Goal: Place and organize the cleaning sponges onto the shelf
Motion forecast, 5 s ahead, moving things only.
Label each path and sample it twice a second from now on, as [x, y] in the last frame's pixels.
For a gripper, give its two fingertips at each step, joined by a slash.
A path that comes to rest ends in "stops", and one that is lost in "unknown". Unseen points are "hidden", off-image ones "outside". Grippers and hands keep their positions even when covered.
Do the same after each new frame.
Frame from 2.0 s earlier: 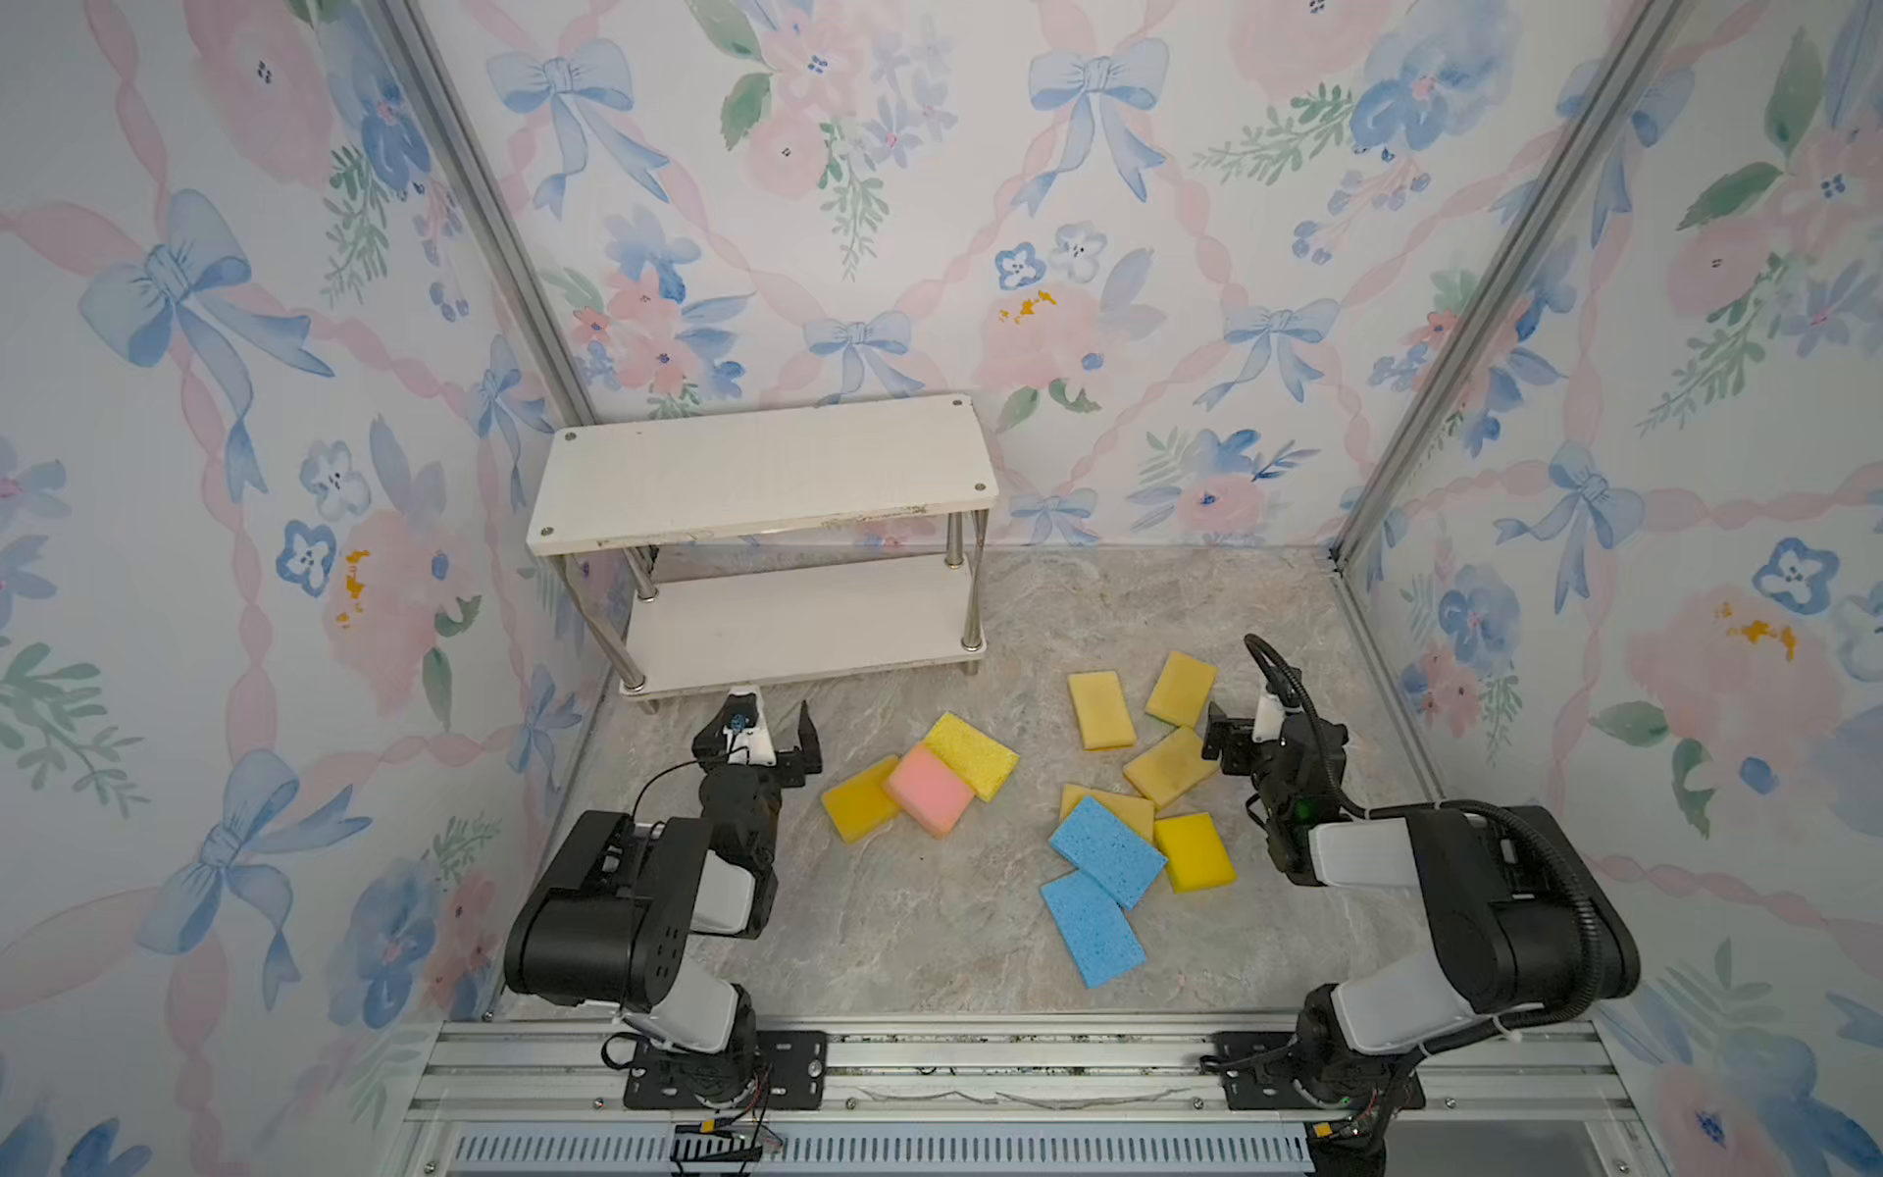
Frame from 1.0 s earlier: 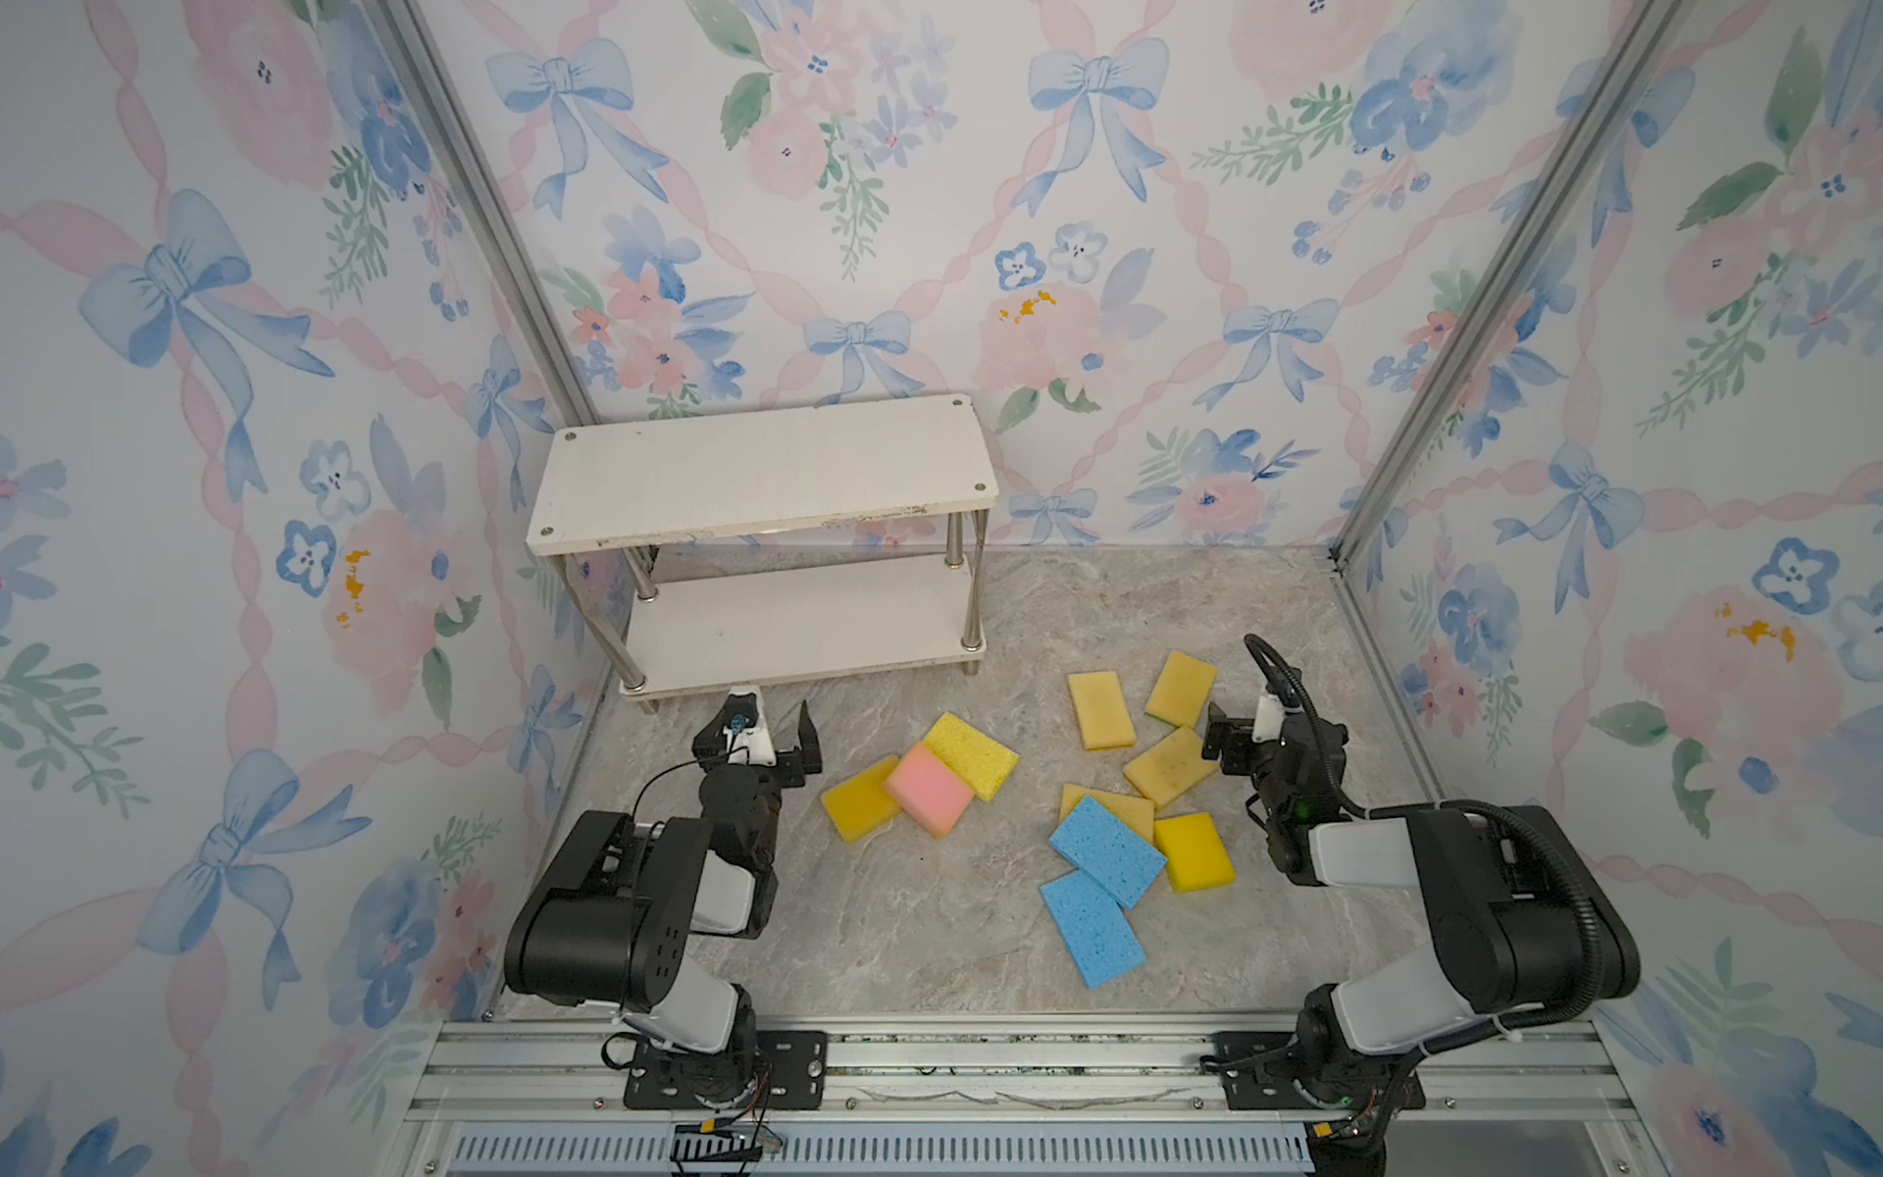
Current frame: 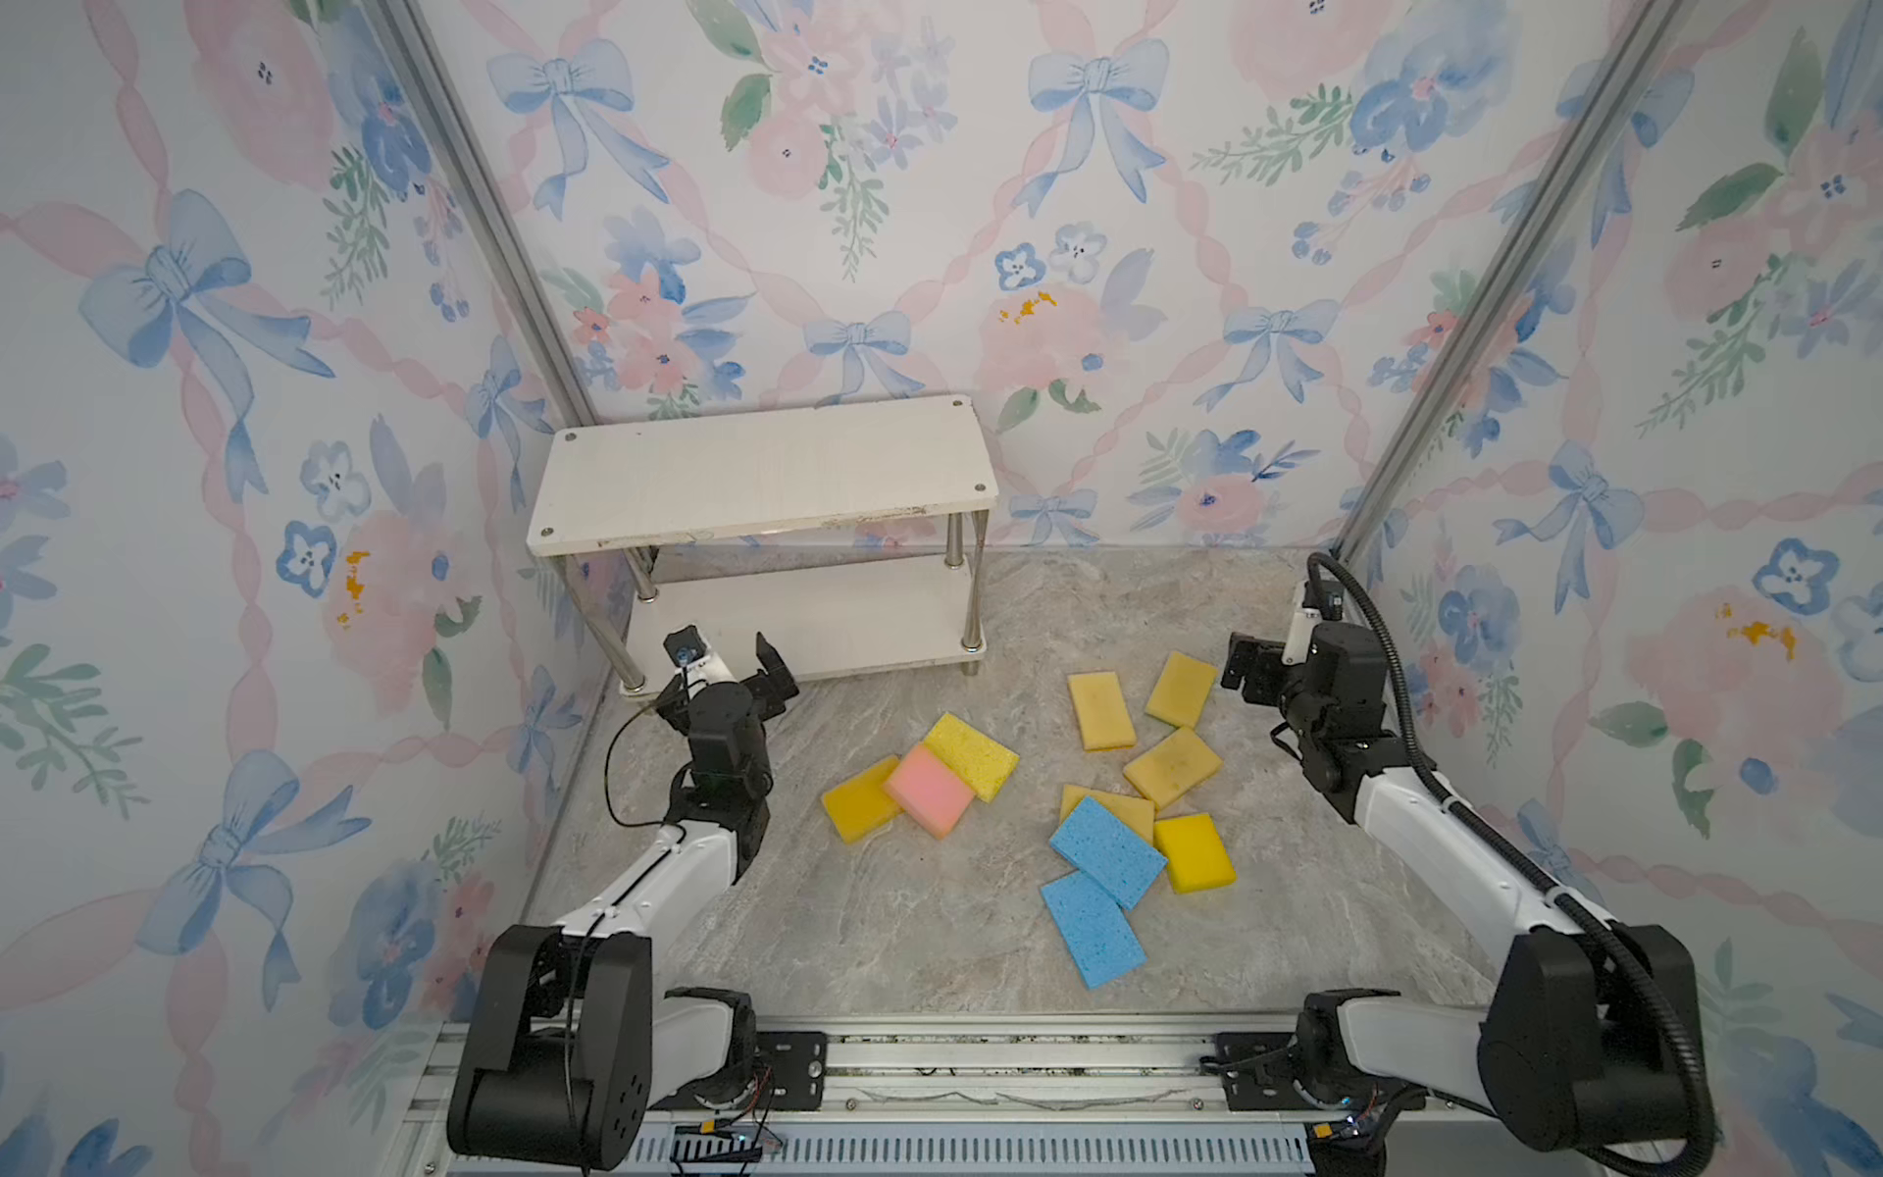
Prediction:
white two-tier shelf: [777, 544] [777, 544] [777, 544] [777, 544] [777, 544] [779, 544] [786, 544] [819, 552] [870, 558] stops
robot's left gripper: [686, 668]/[761, 636] [755, 680]/[820, 646] [849, 745]/[907, 727] [853, 741]/[914, 718] [897, 643]/[951, 619] [923, 599]/[971, 574] [936, 568]/[979, 542] [978, 578]/[1023, 555] [1024, 612]/[1072, 594] [986, 635]/[1038, 617] [942, 712]/[999, 695]
robot's right gripper: [1231, 637]/[1307, 646] [1224, 689]/[1298, 706] [1186, 749]/[1251, 769] [1075, 711]/[1131, 725] [1058, 677]/[1109, 690] [1078, 679]/[1127, 689] [1078, 692]/[1127, 702] [1086, 694]/[1136, 703] [1132, 697]/[1182, 710] [1151, 733]/[1207, 750] [1153, 787]/[1213, 805]

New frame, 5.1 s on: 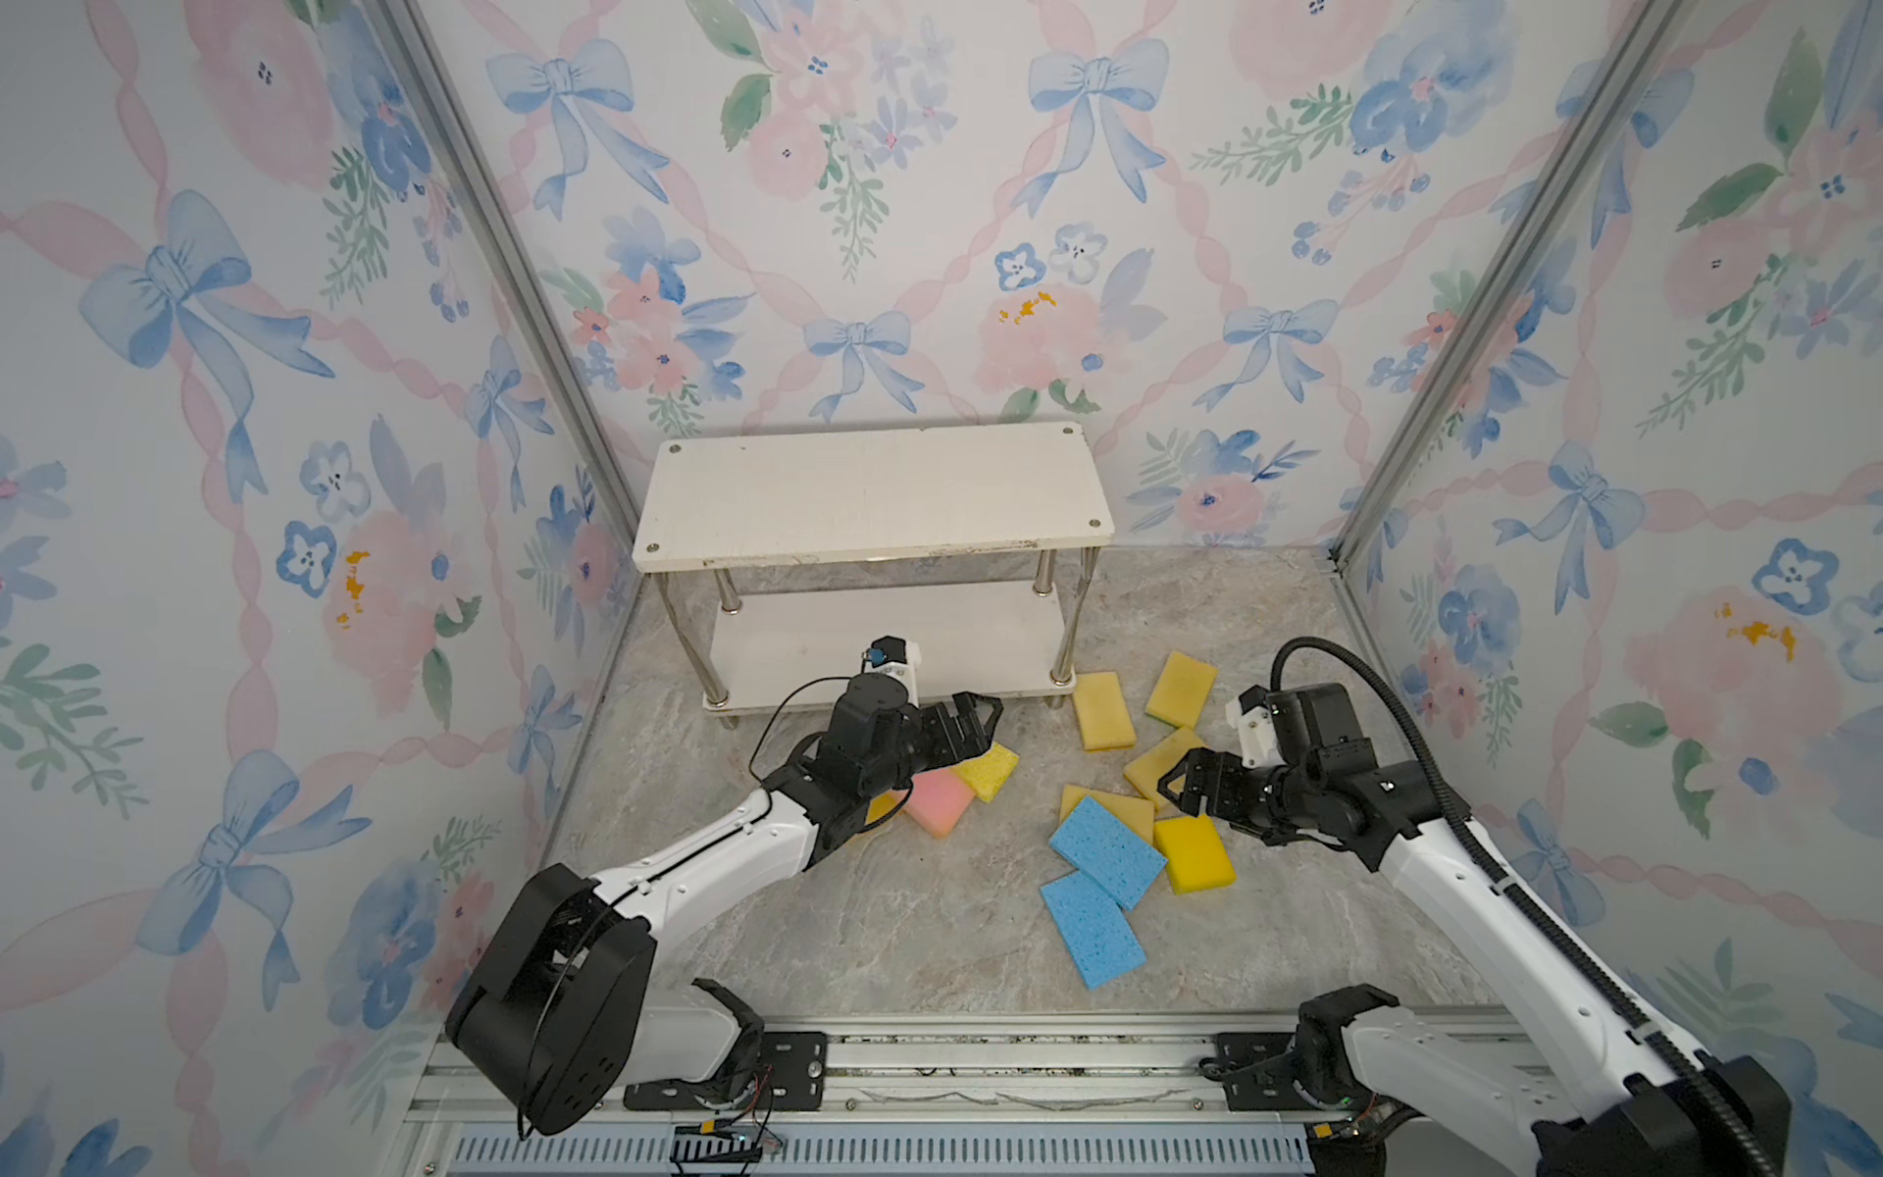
tan-yellow sponge: [1171, 765] [1171, 765] [1171, 765] [1168, 765] [1168, 767] [1183, 762] [1175, 762] [1089, 792] [1039, 803] stops
robot's left gripper: [943, 720]/[999, 705] [925, 779]/[980, 767] [914, 775]/[964, 763] [901, 777]/[949, 762] [897, 780]/[945, 764] [902, 782]/[949, 767] [933, 779]/[972, 767] [976, 774]/[1004, 764] [991, 779]/[1012, 773] stops
robot's right gripper: [1162, 785]/[1218, 806] [1187, 765]/[1228, 795] [1192, 755]/[1222, 786] [1182, 754]/[1205, 780] [1186, 761]/[1190, 766] [1207, 760]/[1208, 761] [1209, 752]/[1211, 753] [1088, 764]/[1090, 763] [1043, 775]/[1045, 774] [1038, 774]/[1040, 774] [1024, 777]/[1052, 766]

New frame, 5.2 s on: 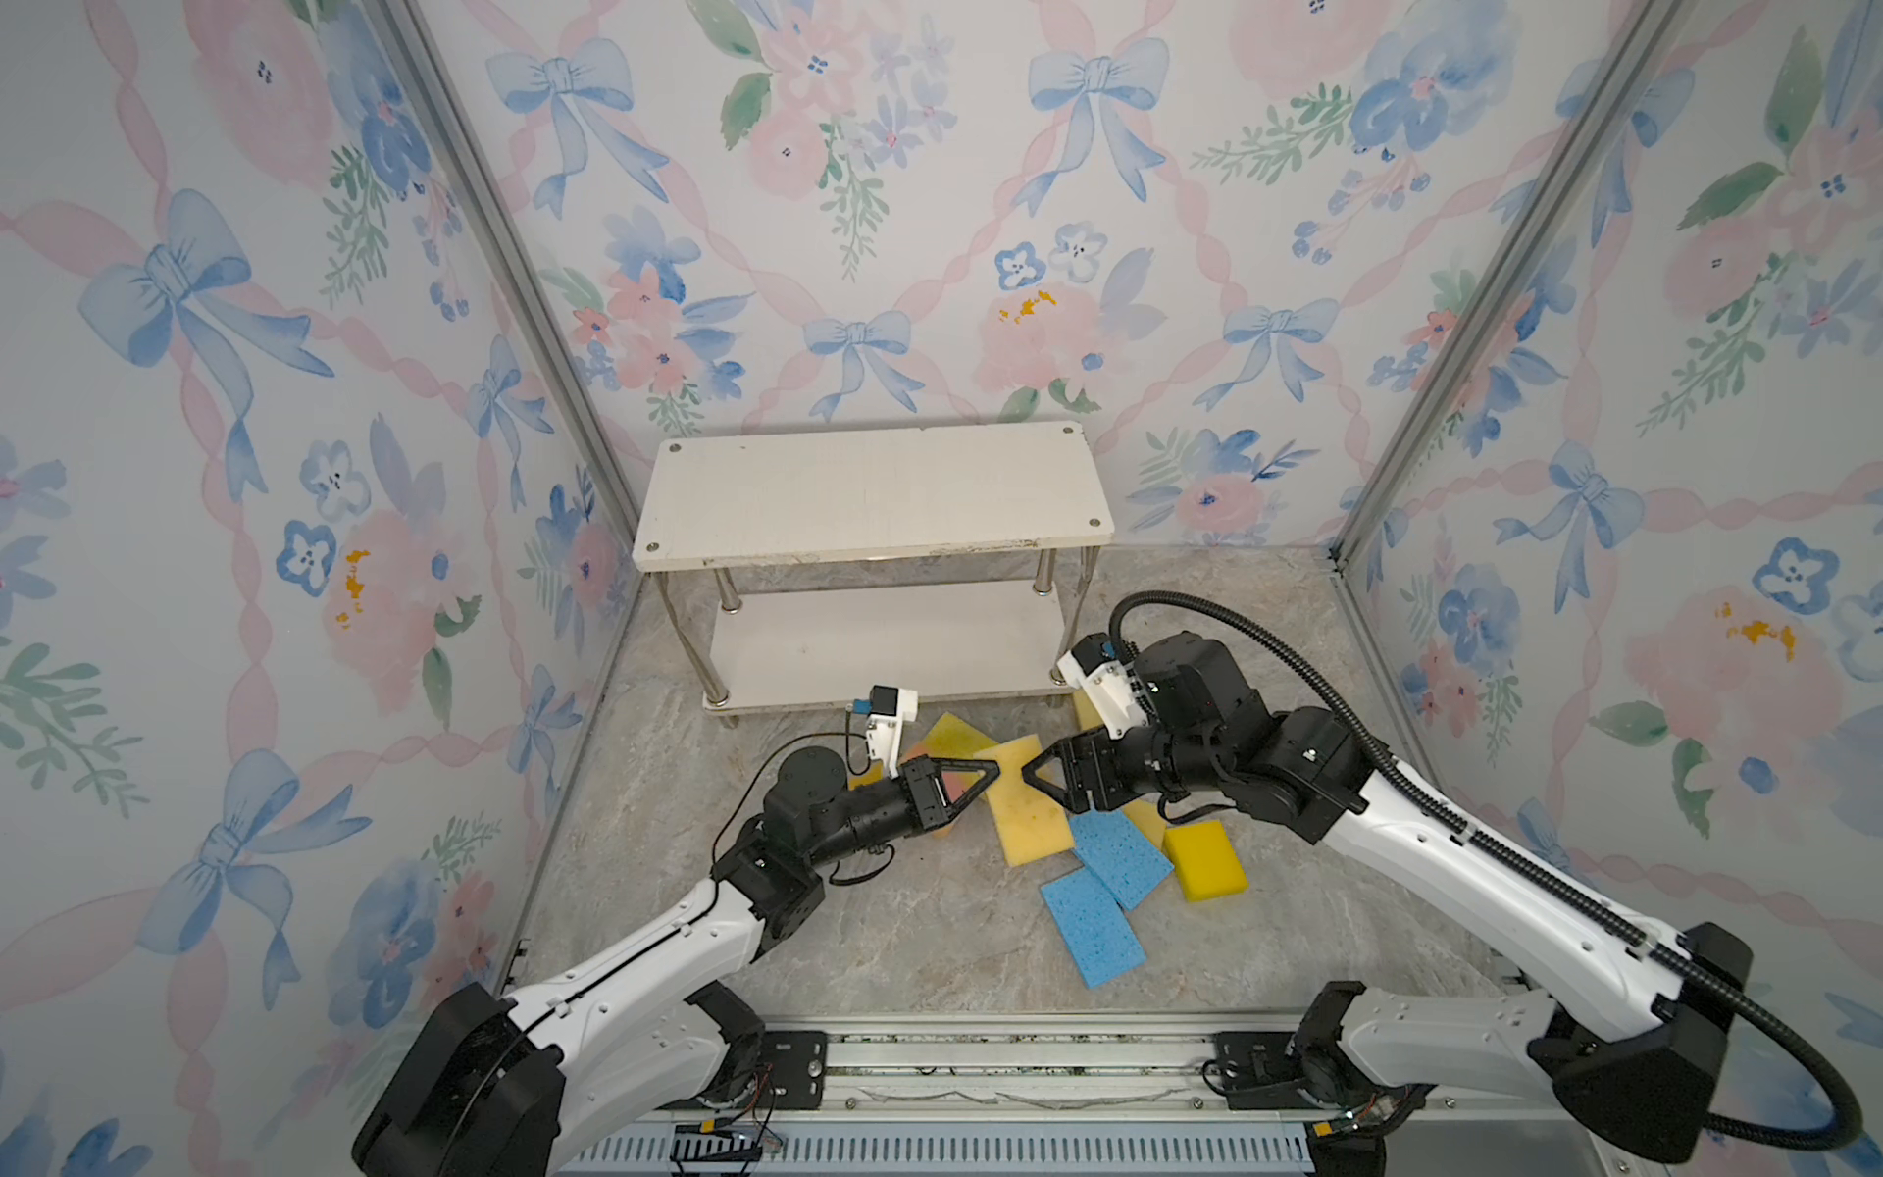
white two-tier shelf: [877, 559] [877, 559] [877, 559] [877, 559] [877, 559] [877, 559] [877, 559] [877, 559] [920, 561] [950, 559] [950, 559]
tan-yellow sponge: [1024, 800] [1000, 778] [984, 764] [980, 758] [973, 749] [920, 727] [869, 700] [915, 644] [997, 614] [1051, 596] [880, 671]
tan-yellow sponge: [1100, 709] [1100, 709] [1100, 709] [1100, 709] [1100, 709] [1100, 709] [1100, 709] [1104, 709] hidden hidden [1153, 700]
yellow sponge: hidden hidden [1183, 689] [1183, 689] [1183, 689] [1183, 689] [1183, 689] [1183, 689] [1206, 696] [1226, 708] [1227, 709]
robot's left gripper: [994, 770]/[995, 769] [958, 743]/[959, 742] [955, 741]/[956, 740] [948, 739]/[952, 735] [772, 725]/[817, 695] [610, 765]/[651, 708] [633, 751]/[662, 699] [652, 700]/[680, 654] [679, 693]/[708, 650] [708, 688]/[739, 648] [700, 739]/[732, 697]
robot's right gripper: [1027, 772]/[1069, 756] [1037, 802]/[1070, 795] [1013, 800]/[1034, 795] [1019, 793]/[1020, 793] [1016, 780]/[1017, 780] [993, 771]/[994, 771] [888, 736]/[889, 736] [917, 660]/[917, 661] [997, 651]/[997, 651] [1059, 639]/[1059, 640] [903, 705]/[904, 705]

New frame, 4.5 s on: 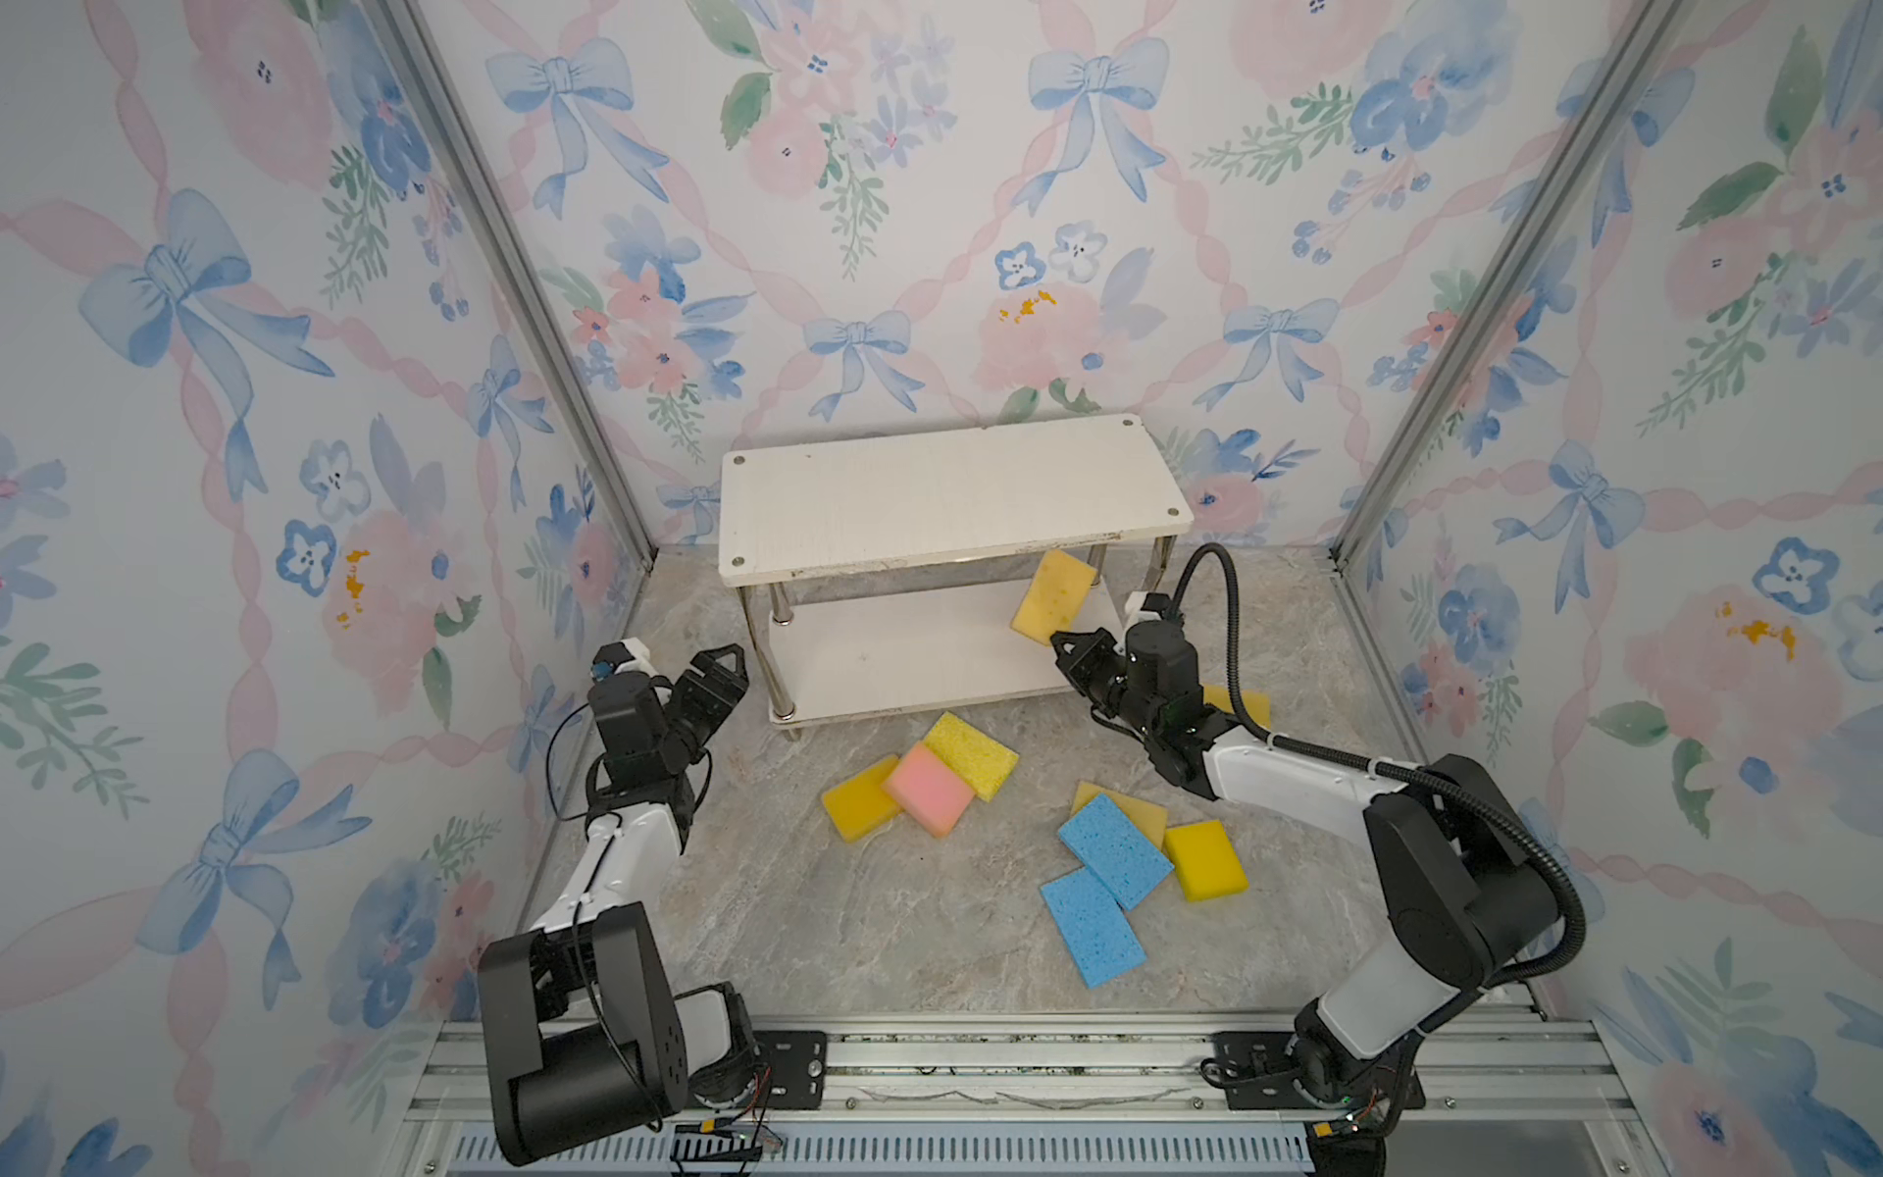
tan-yellow sponge: [1053, 594] [876, 672] [827, 686] [826, 685] [821, 674] stops
robot's left gripper: [709, 690]/[739, 650] [701, 743]/[733, 702] [706, 768]/[736, 723] [709, 769]/[738, 725] [713, 773]/[742, 728] [714, 772]/[743, 727] [714, 772]/[743, 727] [730, 775]/[763, 737] [817, 814]/[850, 784] [869, 847]/[904, 819] [886, 812]/[920, 786]
robot's right gripper: [1053, 637]/[1053, 638] [897, 711]/[898, 712] [846, 714]/[847, 714] [846, 716]/[847, 717] [836, 694]/[837, 694] [831, 691]/[847, 698] [832, 687]/[857, 698] [874, 715]/[906, 724] [928, 792]/[961, 781] [958, 790]/[989, 776] [952, 786]/[981, 777]

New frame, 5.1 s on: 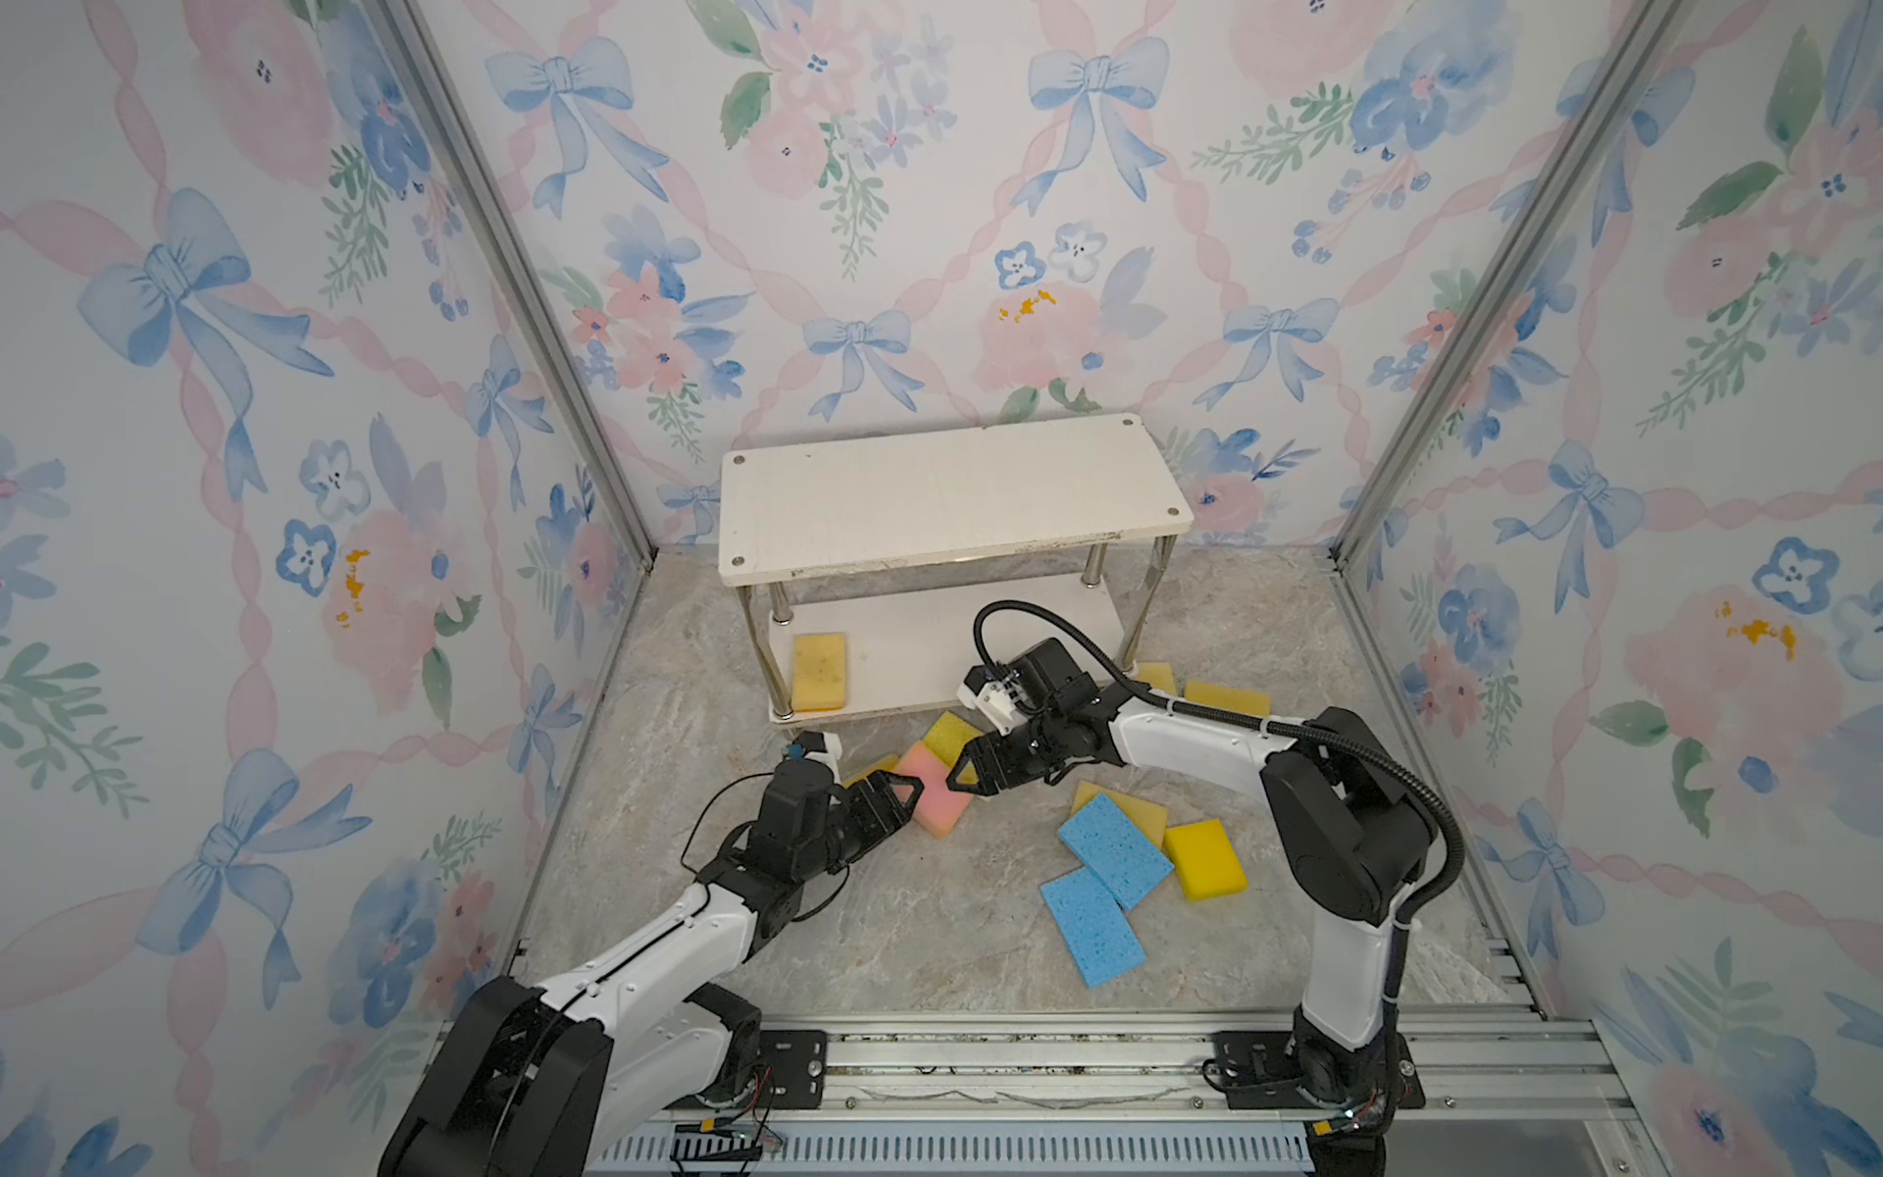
pink sponge: [933, 789] [930, 791] [915, 803] [930, 797] [947, 786] [947, 793] [950, 785] [946, 778] [941, 771] [930, 753] [900, 704]
robot's left gripper: [887, 811]/[921, 785] [889, 808]/[922, 783] [887, 810]/[920, 784] [882, 806]/[915, 781] [906, 792]/[936, 776] [931, 773]/[935, 770] [934, 762]/[937, 760] [930, 754]/[933, 752] [925, 751]/[927, 749] [846, 744]/[880, 730] [743, 754]/[794, 730]
robot's right gripper: [948, 785]/[977, 776] [934, 787]/[957, 780] [931, 811]/[942, 807] [952, 815]/[953, 815] [972, 799]/[972, 799] [967, 812]/[975, 810] [977, 817]/[1002, 817] [958, 817]/[979, 818] [962, 813]/[966, 813] [949, 789]/[952, 789] [913, 738]/[915, 739]

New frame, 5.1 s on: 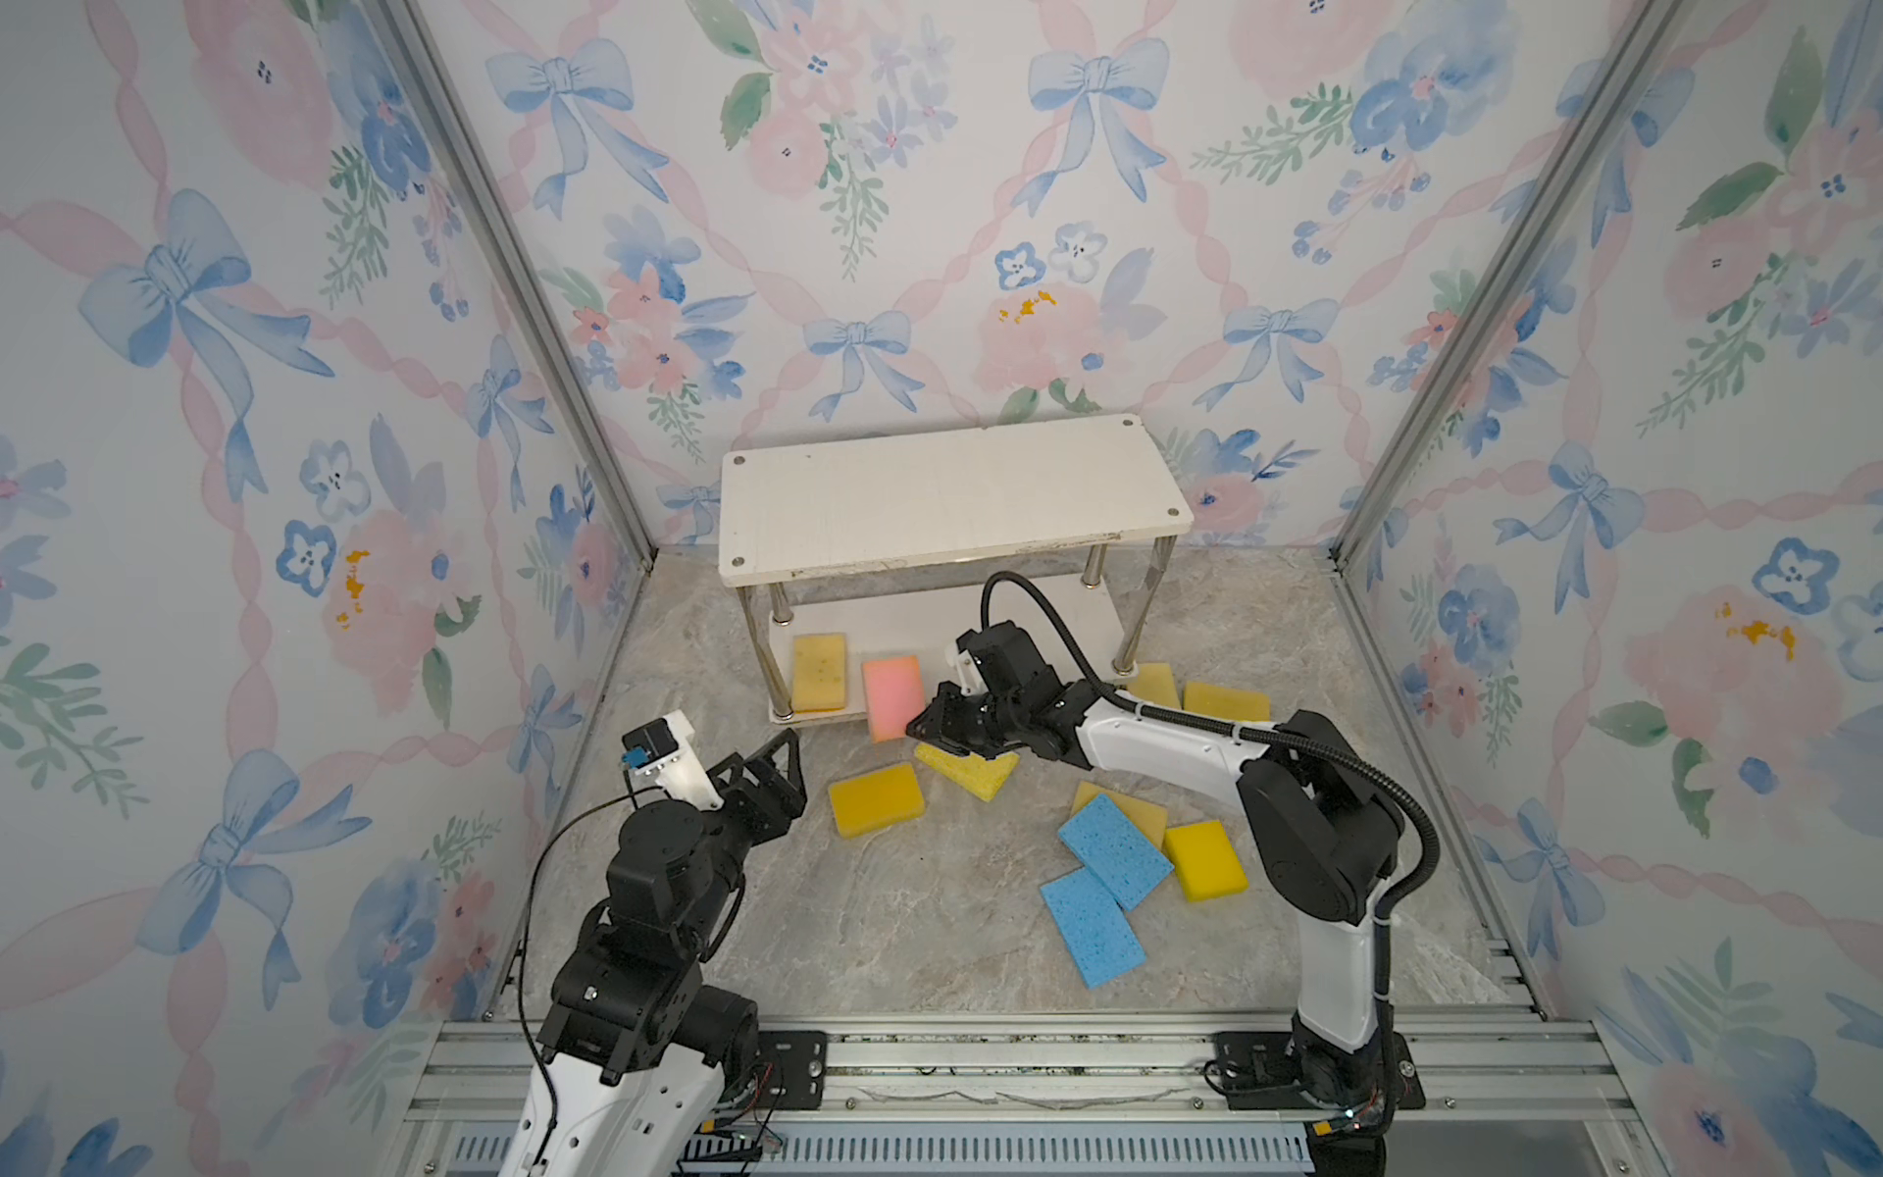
robot's left gripper: [740, 757]/[793, 734] [737, 762]/[794, 739] [736, 762]/[796, 739] [736, 762]/[796, 739] [736, 763]/[797, 739] [735, 763]/[797, 738] [735, 763]/[797, 738] [736, 763]/[798, 739] [741, 764]/[802, 741] [784, 801]/[840, 769] [791, 799]/[847, 764]
robot's right gripper: [908, 728]/[910, 729] [896, 696]/[898, 697] [884, 688]/[900, 697] [885, 694]/[904, 705] [893, 695]/[900, 698] [899, 684]/[907, 689] [888, 681]/[911, 693] [879, 681]/[901, 694] [891, 698]/[916, 709] [904, 779]/[931, 783] [900, 799]/[922, 801]

